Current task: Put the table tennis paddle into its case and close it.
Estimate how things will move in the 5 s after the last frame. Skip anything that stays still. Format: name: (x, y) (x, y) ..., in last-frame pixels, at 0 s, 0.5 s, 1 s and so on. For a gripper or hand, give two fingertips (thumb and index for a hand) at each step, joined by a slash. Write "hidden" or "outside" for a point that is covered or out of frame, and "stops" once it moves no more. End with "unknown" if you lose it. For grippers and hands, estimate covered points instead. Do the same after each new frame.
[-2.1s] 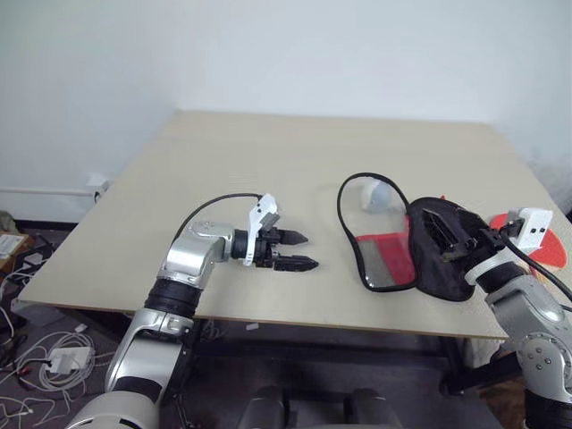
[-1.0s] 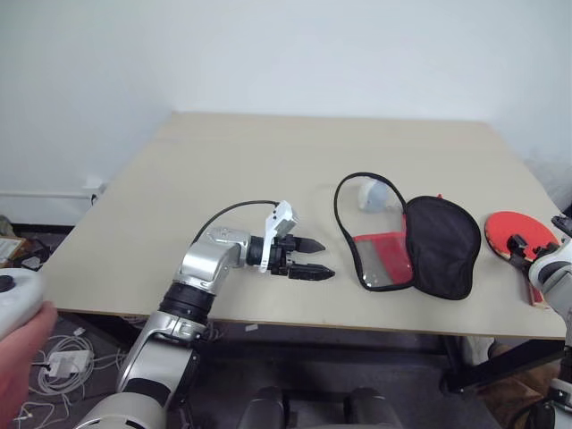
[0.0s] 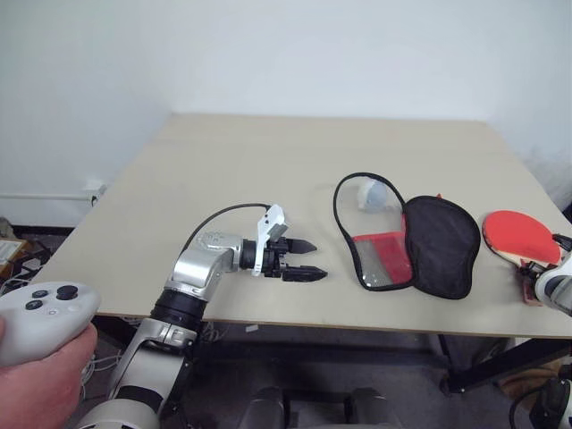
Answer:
red table tennis paddle: (523, 247) (531, 244) (453, 197) (439, 216) (428, 225) (430, 229) (427, 229) stops
red and black paddle case: (408, 238) (408, 238) (408, 238) (406, 238) (400, 238) (398, 239) (395, 240) (393, 240) (392, 239) (395, 238) (400, 237)
blue plush zipper charm: (375, 196) (375, 196) (375, 196) (374, 196) (369, 198) (367, 198) stops
white VR controller: (43, 322) (2, 284) hidden hidden hidden hidden hidden hidden hidden hidden hidden
left gripper: (317, 248)/(328, 273) (316, 247)/(327, 271) (317, 245)/(327, 269) (316, 246)/(326, 271) (317, 246)/(327, 271) (318, 245)/(328, 269) (318, 245)/(328, 269) (320, 244)/(330, 268) (328, 243)/(338, 268) (359, 245)/(366, 270) (392, 221)/(401, 241)
right gripper: (523, 265)/(553, 236) (524, 258)/(549, 250) (447, 224)/(465, 222) (433, 238)/(451, 237) (420, 248)/(438, 247) (422, 252)/(440, 250) (419, 251)/(437, 250) (411, 249)/(438, 247) (414, 232)/(463, 227) (486, 178)/(553, 171) (507, 173)/(570, 177)
human hand: (1, 318)/(93, 327) (0, 299)/(25, 306) outside outside outside outside outside outside outside outside outside

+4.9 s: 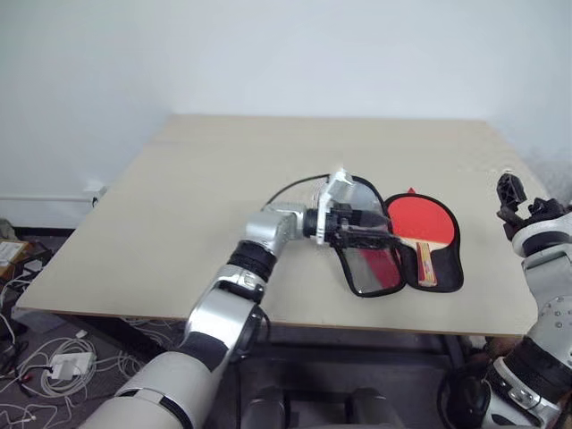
red table tennis paddle: (423, 231) (423, 231) (423, 231) (423, 231) (423, 231) (423, 231) (423, 231) (426, 233) (427, 235) (412, 241) (396, 246)
red and black paddle case: (398, 238) (407, 236) (416, 233) (424, 234) (427, 239) (420, 237) (425, 239) (428, 240) (429, 243) (414, 249) (399, 255)
blue plush zipper charm: (363, 198) (363, 198) (363, 198) (363, 198) (363, 198) (357, 197) (362, 198) (363, 198) (364, 199) (354, 204) (345, 208)
left gripper: (391, 220)/(399, 240) (398, 228)/(408, 246) (406, 236)/(417, 252) (402, 242)/(417, 258) (378, 248)/(401, 263) (360, 236)/(368, 260) (317, 241)/(324, 268) (330, 238)/(337, 267) (343, 241)/(350, 269) (341, 239)/(349, 267) (340, 236)/(348, 264)
right gripper: (507, 174)/(570, 179) (508, 166)/(570, 171) (510, 157)/(570, 164) (510, 150)/(570, 161) (501, 150)/(570, 169) (415, 220)/(459, 210) (381, 245)/(411, 229) (386, 250)/(407, 233) (402, 252)/(412, 240) (391, 261)/(406, 253) (381, 271)/(400, 266)

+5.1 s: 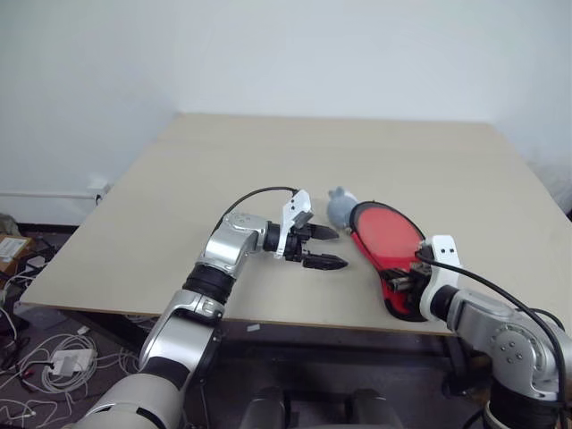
red table tennis paddle: (393, 248) (387, 291) (386, 298) (387, 302) stops
red and black paddle case: (396, 256) (389, 304) (389, 311) (391, 315) stops
blue plush zipper charm: (343, 209) (325, 240) (324, 240) (322, 240) (321, 242) (321, 242) (321, 242) (321, 242) (320, 243) (336, 222) (380, 224)
left gripper: (340, 236)/(348, 264) (340, 235)/(347, 264) (338, 234)/(345, 262) (334, 237)/(339, 266) (333, 258)/(339, 290) (362, 275)/(372, 308) (383, 299)/(391, 338) (385, 299)/(394, 338) (387, 298)/(395, 337) (388, 295)/(396, 334) (390, 293)/(398, 331)
right gripper: (379, 273)/(399, 269) (375, 326)/(391, 321) (377, 289)/(397, 279) (385, 239)/(411, 227) (402, 201)/(431, 200) (373, 182)/(400, 177) (352, 191)/(372, 188) (320, 219)/(333, 214) (312, 239)/(323, 231) (331, 222)/(339, 215) (376, 224)/(384, 218)

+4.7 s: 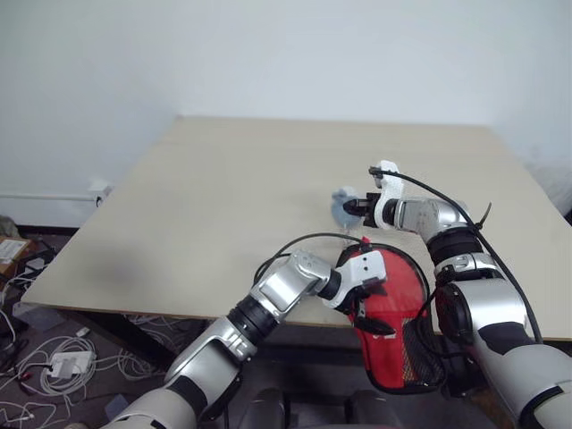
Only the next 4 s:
red table tennis paddle: (387, 302) (391, 302) (396, 302) stops
red and black paddle case: (391, 315) (394, 316) (397, 316) stops
blue plush zipper charm: (347, 207) (401, 235) (456, 263) (492, 304) (479, 362) (473, 388) (468, 407) (442, 414) (459, 419)
left gripper: (388, 294)/(396, 332) (392, 293)/(400, 330) (395, 292)/(404, 328) (400, 294)/(408, 329) (401, 294)/(408, 330) (401, 295)/(408, 330) (400, 294)/(407, 329) (389, 272)/(401, 303) (375, 242)/(389, 271)
right gripper: (343, 207)/(350, 201) (398, 236)/(406, 229) (452, 264)/(462, 256) (487, 306)/(499, 300) (474, 365)/(488, 357) (467, 393)/(483, 386) (452, 394)/(479, 374) (452, 300)/(489, 284) (449, 234)/(487, 227)

